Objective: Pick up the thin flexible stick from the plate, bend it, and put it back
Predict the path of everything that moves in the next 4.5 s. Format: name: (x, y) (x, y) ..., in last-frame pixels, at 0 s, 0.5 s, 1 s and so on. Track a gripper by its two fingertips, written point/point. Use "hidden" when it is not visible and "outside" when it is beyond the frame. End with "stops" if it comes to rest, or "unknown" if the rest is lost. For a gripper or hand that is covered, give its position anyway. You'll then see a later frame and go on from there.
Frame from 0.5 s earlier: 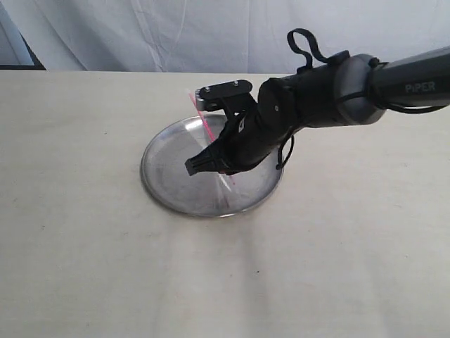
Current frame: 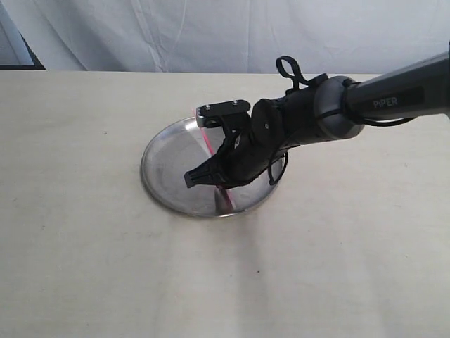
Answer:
robot's right gripper: (215, 183)/(218, 183) (220, 181)/(223, 181) (215, 171)/(232, 167) (246, 114)/(246, 114) (301, 163)/(301, 163) (366, 144)/(366, 144) outside outside stops

